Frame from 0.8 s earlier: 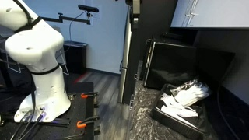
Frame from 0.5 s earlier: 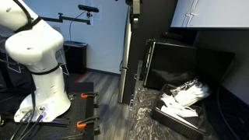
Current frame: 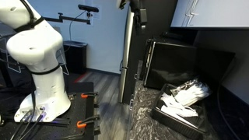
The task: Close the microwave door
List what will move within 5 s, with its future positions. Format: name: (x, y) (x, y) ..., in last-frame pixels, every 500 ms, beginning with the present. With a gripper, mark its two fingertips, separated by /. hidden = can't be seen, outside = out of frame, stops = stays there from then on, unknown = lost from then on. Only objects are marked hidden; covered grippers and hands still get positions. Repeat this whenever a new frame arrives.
gripper: (143, 34)/(138, 35) (147, 41)/(141, 41) (146, 42)/(140, 42) (137, 44)/(133, 44) (137, 46)/(132, 45) (142, 46)/(137, 47) (141, 49)/(140, 49) (144, 46)/(144, 46) (148, 46)/(148, 46) stops

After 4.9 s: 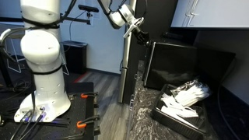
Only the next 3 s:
gripper: (149, 47)/(149, 47) (150, 48)/(150, 48) (148, 49)/(148, 49) (132, 48)/(132, 48) (123, 43)/(123, 43) (120, 42)/(118, 41) (120, 42)/(118, 41)

